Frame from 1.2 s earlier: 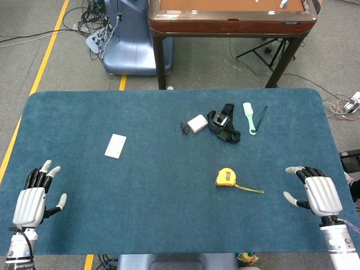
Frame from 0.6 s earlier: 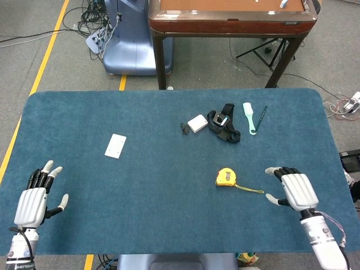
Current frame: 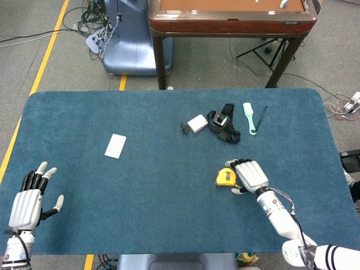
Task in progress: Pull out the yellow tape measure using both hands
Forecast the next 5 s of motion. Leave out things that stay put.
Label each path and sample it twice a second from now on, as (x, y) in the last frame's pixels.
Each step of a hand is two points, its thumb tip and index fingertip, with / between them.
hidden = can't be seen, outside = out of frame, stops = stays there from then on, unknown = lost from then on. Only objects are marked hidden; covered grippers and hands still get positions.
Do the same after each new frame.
yellow tape measure: (226, 177) (226, 178) (225, 179) (223, 179) (213, 174) (199, 166) (185, 163) (175, 163) (171, 163) stops
left robot hand: (62, 196)/(56, 169) (64, 195)/(58, 168) (66, 195)/(60, 167) (67, 193)/(61, 166) (85, 179)/(81, 152) (115, 171)/(111, 142) (137, 170)/(135, 140) (150, 170)/(147, 141) (158, 171)/(155, 142) stops
right robot hand: (232, 190)/(226, 164) (230, 189)/(223, 165) (227, 189)/(221, 167) (223, 189)/(218, 168) (213, 183)/(208, 162) (199, 176)/(196, 153) (184, 173)/(183, 150) (174, 173)/(174, 151) (169, 174)/(170, 152) stops

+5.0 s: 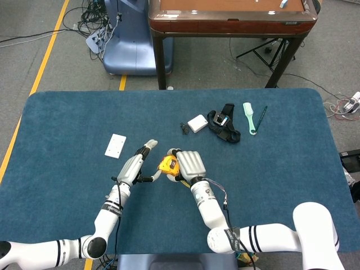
yellow tape measure: (169, 165) (169, 166) (170, 166) (171, 167) (172, 167) (173, 167) (175, 167) (178, 167) (185, 167) (198, 169) (207, 172)
left robot hand: (160, 171)/(157, 142) (157, 168)/(153, 141) (153, 166)/(148, 139) (146, 162)/(140, 136) (136, 158)/(131, 135) (130, 155)/(130, 143) (127, 153)/(131, 151) (123, 153)/(128, 152) (119, 154)/(123, 153) (112, 154)/(116, 153) (106, 153)/(110, 152)
right robot hand: (168, 175)/(168, 154) (168, 176)/(168, 154) (169, 176)/(169, 154) (171, 177)/(170, 155) (171, 177)/(171, 155) (172, 177)/(172, 155) (173, 176)/(173, 154) (177, 176)/(177, 154) (184, 177)/(183, 155) (198, 179)/(196, 157) (207, 181)/(205, 159)

